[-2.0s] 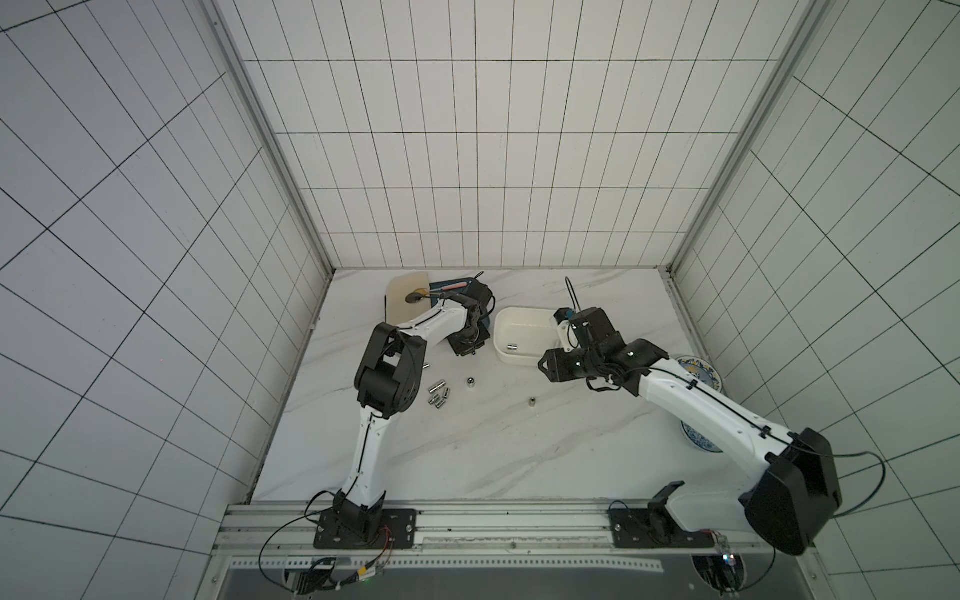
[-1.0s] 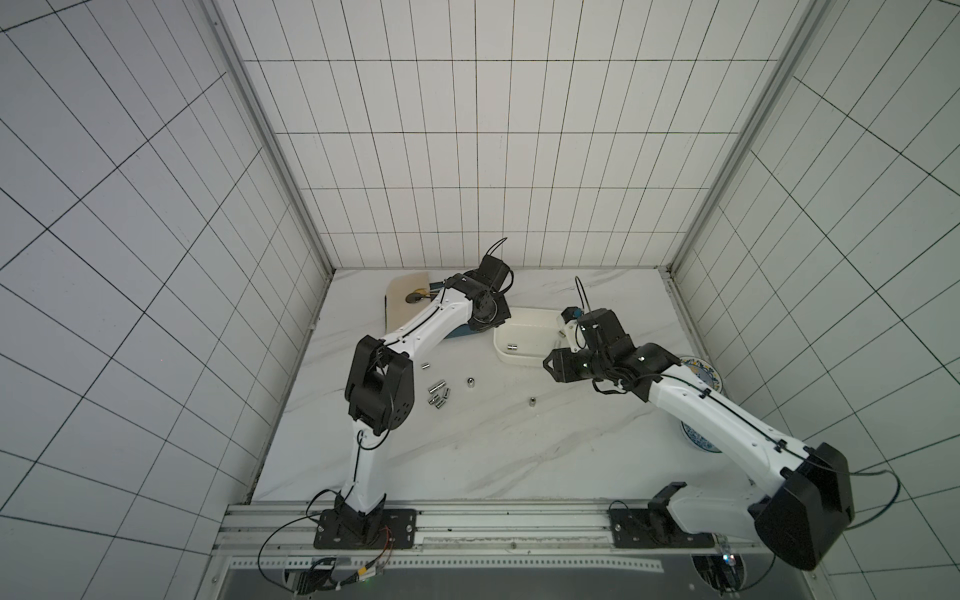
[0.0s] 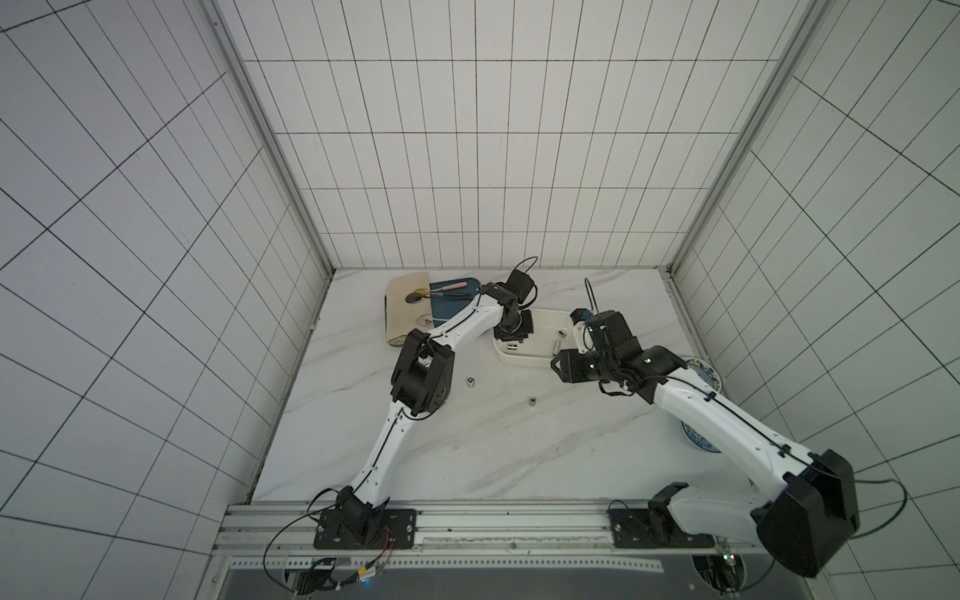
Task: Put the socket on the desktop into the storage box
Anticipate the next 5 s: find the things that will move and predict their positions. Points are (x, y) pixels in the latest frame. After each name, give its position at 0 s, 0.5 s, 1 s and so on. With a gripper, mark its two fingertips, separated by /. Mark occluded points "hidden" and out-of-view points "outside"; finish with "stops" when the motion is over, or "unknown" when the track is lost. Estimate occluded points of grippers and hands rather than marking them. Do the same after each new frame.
small silver socket: hidden (528, 343) (542, 337) (550, 334) hidden hidden hidden hidden hidden hidden hidden
robot's left gripper: (520, 338)/(526, 337) (517, 340)/(527, 339) (513, 339)/(527, 337) (502, 337)/(518, 336) (471, 363)/(489, 362) (460, 375)/(477, 374) (461, 383)/(477, 383) (464, 381)/(478, 380) (466, 381)/(478, 381) (468, 383)/(474, 383) (472, 372)/(478, 372)
robot's right gripper: (552, 364)/(569, 363) (553, 365)/(570, 364) (553, 365)/(571, 364) (547, 370)/(566, 368) (530, 388)/(548, 382) (519, 395)/(537, 387) (521, 392)/(539, 385) (522, 391)/(540, 384) stops

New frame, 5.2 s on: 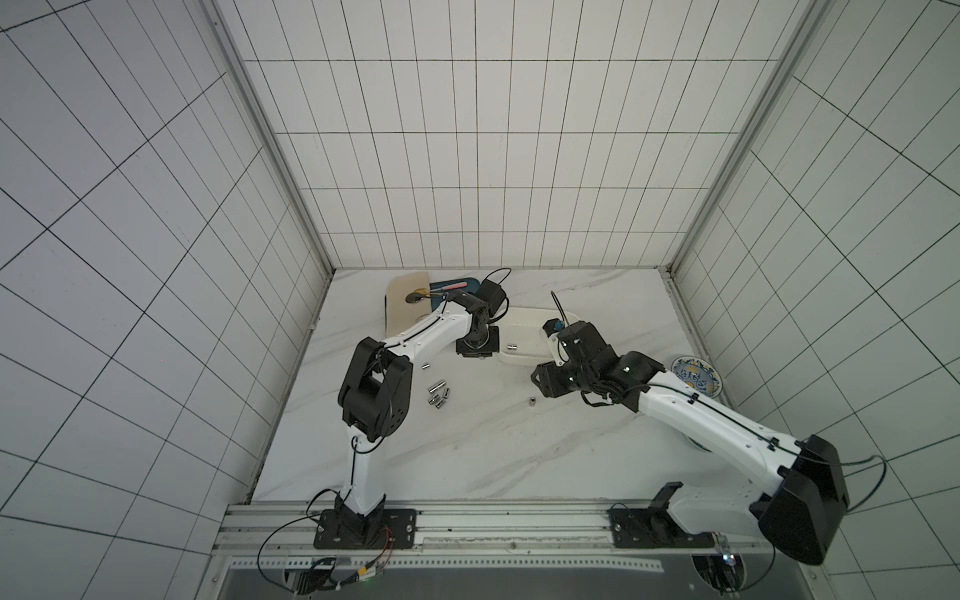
robot's left gripper: (480, 355)/(487, 355) (504, 336)/(510, 335) (516, 338)/(522, 338) (518, 344)/(524, 343) (515, 344)/(527, 343) (510, 337)/(526, 336) (478, 341)/(497, 338) (437, 358)/(458, 352) (419, 363)/(438, 356) (416, 369)/(432, 363) (417, 368)/(431, 363)
robot's right gripper: (533, 378)/(551, 372) (544, 368)/(563, 364) (550, 369)/(569, 366) (551, 369)/(570, 366) (551, 369)/(570, 366) (550, 370)/(569, 367) (534, 376)/(554, 371) (507, 380)/(526, 372) (491, 382)/(509, 372) stops

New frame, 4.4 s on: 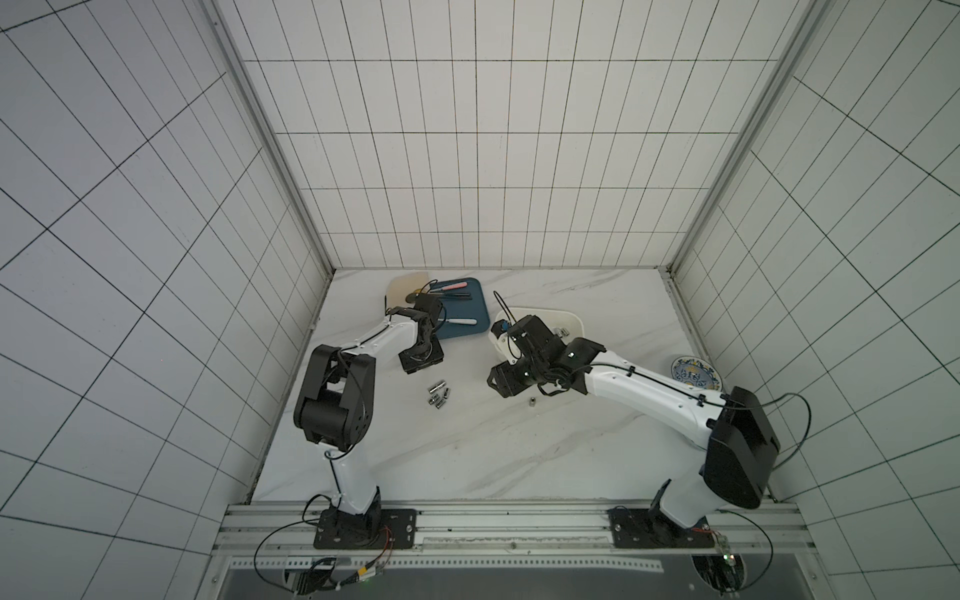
robot's left gripper: (416, 369)/(432, 363) (416, 368)/(431, 363) (419, 369)/(430, 365) (421, 368)/(427, 366) (437, 355)/(443, 353) (471, 329)/(477, 327) (502, 329)/(508, 327) (506, 337)/(513, 336) (506, 341)/(516, 338) (505, 337)/(517, 335) (495, 333)/(512, 329)
robot's right gripper: (488, 383)/(506, 373) (488, 383)/(506, 373) (489, 383)/(506, 373) (489, 382)/(507, 372) (499, 373)/(517, 364) (521, 364)/(540, 357) (534, 365)/(553, 359) stops

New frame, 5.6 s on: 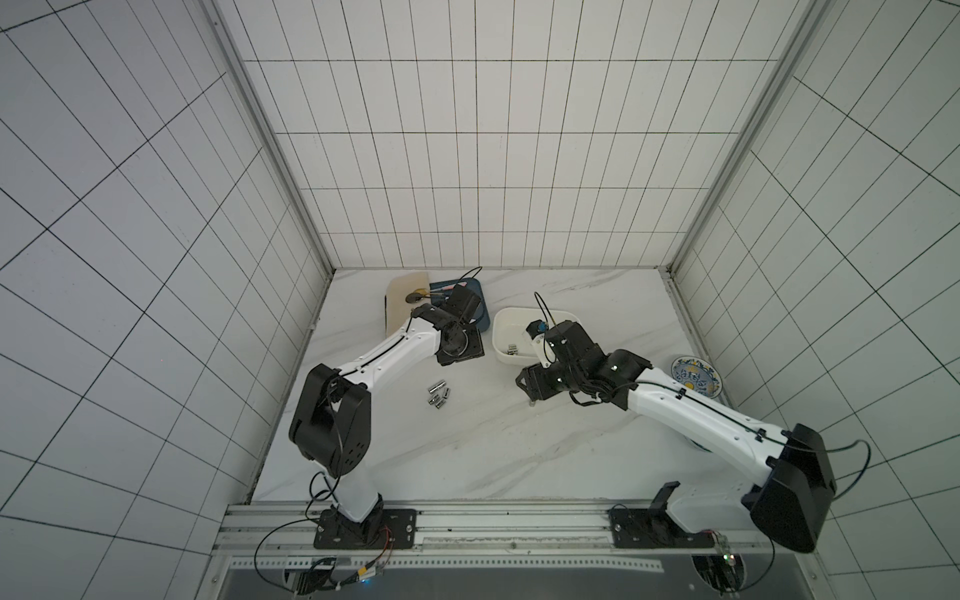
robot's left gripper: (456, 357)/(478, 351) (427, 376)/(446, 368) (425, 382)/(446, 374) (427, 385)/(443, 381) (424, 392)/(441, 388) (423, 397)/(440, 391) (424, 402)/(440, 395) (427, 403)/(439, 398) (427, 403)/(437, 398) (435, 380)/(445, 375) (467, 347)/(477, 343)
robot's right gripper: (517, 382)/(536, 374) (503, 395)/(521, 384) (499, 393)/(517, 383) (499, 393)/(517, 382) (499, 392)/(517, 382) (499, 391)/(518, 381) (499, 391)/(518, 380) (500, 389)/(519, 379) (500, 389)/(519, 379) (501, 388)/(520, 377) (518, 370)/(538, 362)

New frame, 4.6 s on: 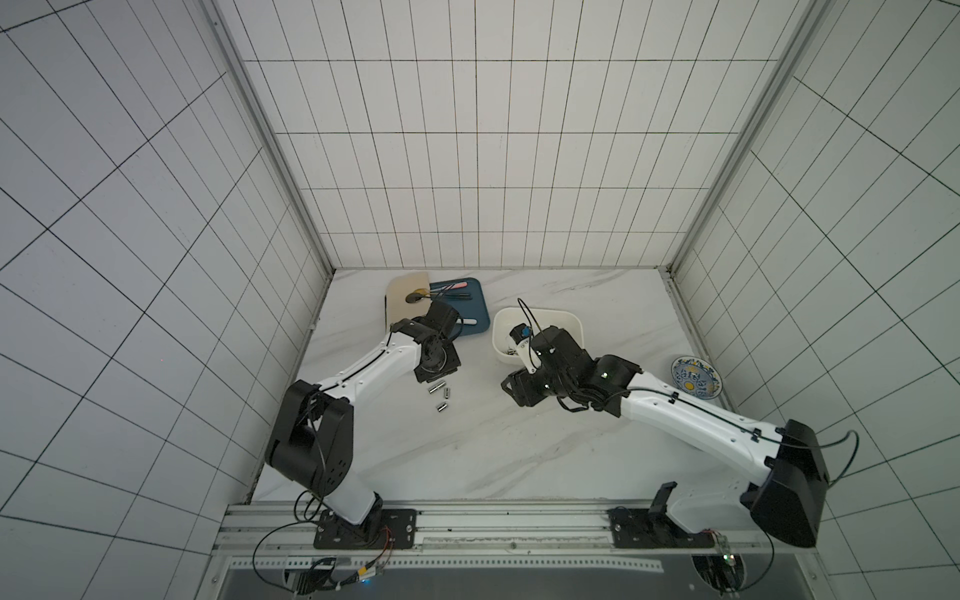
robot's left gripper: (439, 374)/(449, 369) (474, 342)/(484, 339) (499, 330)/(509, 327) (513, 337)/(522, 334) (514, 341)/(525, 338) (514, 341)/(528, 338) (502, 333)/(520, 329) (460, 364)/(482, 359) (433, 393)/(456, 384) (431, 404)/(451, 396) (433, 410)/(451, 402)
robot's right gripper: (503, 385)/(522, 375) (522, 369)/(541, 361) (534, 370)/(554, 364) (538, 373)/(557, 368) (540, 373)/(560, 369) (541, 373)/(560, 369) (536, 380)/(555, 373) (520, 396)/(538, 386) (500, 410)/(517, 396) stops

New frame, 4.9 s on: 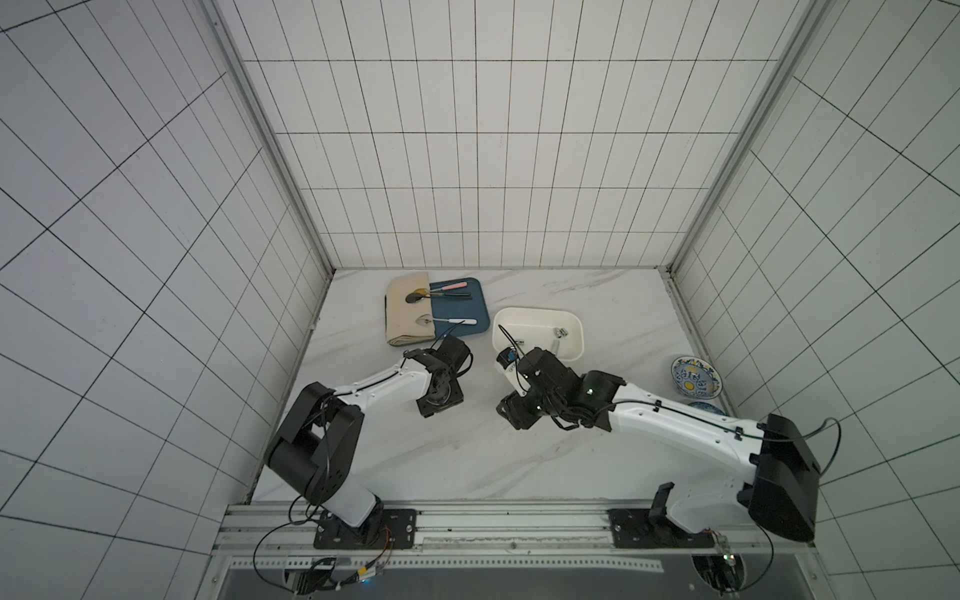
robot's left gripper: (433, 408)/(452, 400) (434, 411)/(451, 404) (435, 411)/(448, 405) (437, 411)/(446, 407) (443, 399)/(451, 395) (464, 369)/(473, 366) (489, 343)/(497, 340) (508, 330)/(516, 327) (516, 334)/(523, 331) stops
robot's right gripper: (498, 410)/(515, 396) (498, 410)/(515, 396) (498, 410)/(515, 396) (498, 408)/(515, 394) (499, 405)/(517, 391) (506, 396)/(524, 382) (525, 380)/(543, 370) (537, 373)/(556, 366) stops

